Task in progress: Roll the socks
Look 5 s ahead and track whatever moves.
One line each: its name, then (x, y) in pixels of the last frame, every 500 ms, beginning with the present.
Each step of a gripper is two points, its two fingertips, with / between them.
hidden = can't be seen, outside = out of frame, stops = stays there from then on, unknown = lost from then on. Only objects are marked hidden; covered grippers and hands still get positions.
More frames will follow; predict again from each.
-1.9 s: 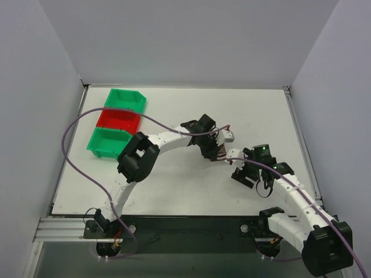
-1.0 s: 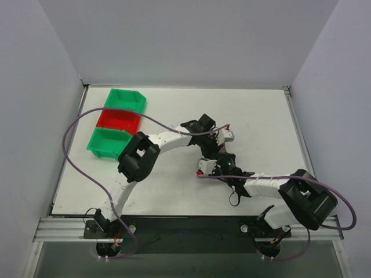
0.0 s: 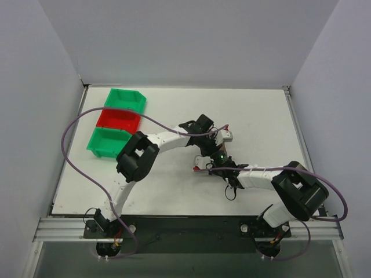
brown sock pair: (216, 143) (216, 143) (215, 143) (213, 143) (208, 143) (205, 143) (203, 144) (202, 144) (202, 144) (201, 143) (198, 141)
robot's left gripper: (216, 160)/(216, 161) (216, 160)/(216, 161) (215, 159)/(216, 162) (211, 160)/(212, 161) (207, 162)/(207, 163) (205, 162)/(206, 164) (203, 163)/(203, 165) (200, 163)/(200, 165) (199, 163)/(199, 165) (198, 161)/(198, 165) (190, 161)/(192, 167)
robot's right gripper: (223, 161)/(223, 161) (222, 160)/(222, 160) (222, 160)/(222, 160) (220, 160)/(220, 160) (217, 159)/(217, 159) (214, 165)/(215, 160) (214, 168)/(214, 159) (208, 162)/(208, 160) (207, 161)/(207, 161) (206, 161)/(206, 161) (202, 161)/(202, 161)

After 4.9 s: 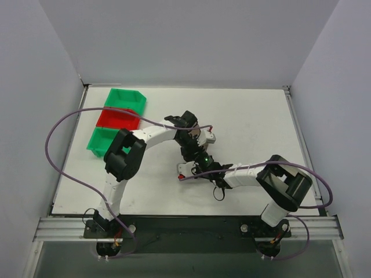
robot's left gripper: (194, 160)/(195, 166) (186, 156)/(188, 162) (159, 134)/(165, 139) (154, 134)/(166, 144) (150, 136)/(161, 148) (161, 148)/(168, 163) (178, 154)/(181, 172) (188, 154)/(189, 170) (192, 154)/(192, 164) (194, 160)/(193, 164) (194, 161)/(194, 164)
robot's right gripper: (204, 161)/(204, 161) (202, 161)/(202, 161) (201, 161)/(201, 161) (201, 159)/(201, 159) (200, 158)/(200, 158) (198, 159)/(198, 159) (198, 161)/(199, 161) (199, 165)/(199, 165) (200, 165)/(201, 165) stops

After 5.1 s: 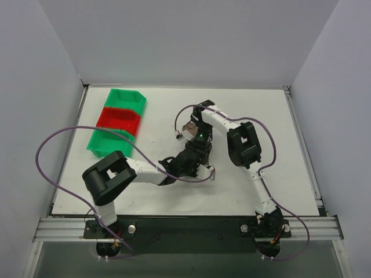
robot's left gripper: (194, 161)/(194, 164) (195, 160)/(195, 163) (195, 160)/(195, 163) (196, 158)/(196, 161) (197, 158)/(197, 161) (198, 159)/(198, 161) (200, 160)/(200, 162) (199, 161)/(200, 162) (199, 160)/(200, 163) (196, 155)/(198, 163) (190, 154)/(193, 165)
robot's right gripper: (201, 167)/(203, 165) (200, 160)/(202, 156) (205, 147)/(211, 140) (225, 145)/(236, 136) (231, 165)/(240, 152) (220, 170)/(224, 155) (210, 164)/(211, 155) (208, 160)/(208, 157) (207, 159)/(207, 158) stops

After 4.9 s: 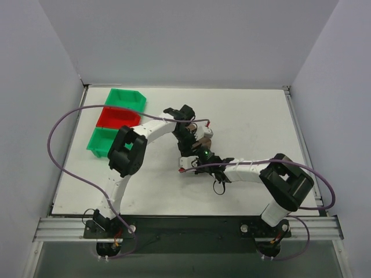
brown sock pair: (198, 142) (196, 141) (195, 141) (195, 144) (195, 149) (196, 151) (198, 152) (199, 152) (199, 152) (198, 151) (197, 148)
robot's left gripper: (190, 154)/(193, 165) (166, 133)/(174, 141) (151, 133)/(162, 141) (153, 141)/(162, 156) (162, 151)/(168, 170) (180, 163)/(181, 182) (190, 159)/(190, 176) (193, 165)/(193, 170) stops
robot's right gripper: (206, 160)/(206, 159) (204, 161)/(204, 160) (202, 159)/(202, 158) (199, 165)/(199, 164) (198, 170)/(198, 170) (198, 172)/(198, 171) (199, 172)/(199, 172) (199, 171)/(200, 171) (200, 172)/(200, 171) (200, 170)/(202, 165) (207, 152)/(213, 144)

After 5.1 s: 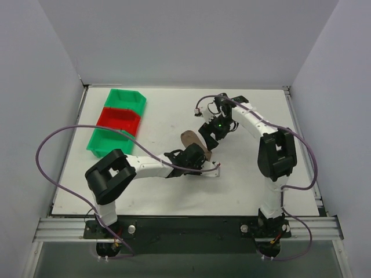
robot's left gripper: (195, 164)/(195, 167) (196, 162)/(196, 166) (196, 162)/(196, 164) (197, 162)/(197, 164) (197, 162)/(198, 164) (197, 163)/(198, 165) (197, 163)/(198, 165) (197, 162)/(199, 166) (196, 161)/(198, 167) (193, 157)/(196, 166) (181, 144)/(186, 155)
robot's right gripper: (209, 150)/(216, 141) (225, 150)/(236, 139) (234, 158)/(247, 146) (229, 172)/(236, 156) (216, 173)/(218, 158) (206, 165)/(207, 155) (205, 162)/(205, 160) stops

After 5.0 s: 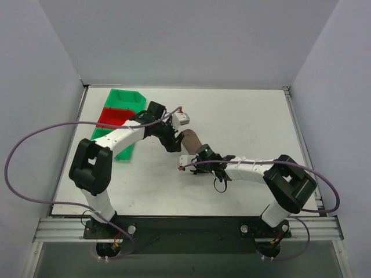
robot's left gripper: (175, 139)/(181, 150) (147, 136)/(158, 146) (145, 142)/(156, 154) (162, 145)/(169, 164) (172, 151)/(176, 170) (178, 154)/(181, 173) (179, 155)/(182, 174) (181, 158)/(183, 177) (182, 160)/(183, 169) (183, 162)/(184, 166) (184, 163)/(185, 167)
robot's right gripper: (203, 164)/(203, 162) (199, 164)/(199, 162) (192, 165)/(192, 163) (191, 166)/(191, 165) (189, 168)/(190, 167) (189, 169)/(189, 168) (188, 169)/(189, 168) (188, 169)/(189, 168) (189, 168)/(189, 168) (189, 168)/(189, 168) (190, 166)/(193, 163)

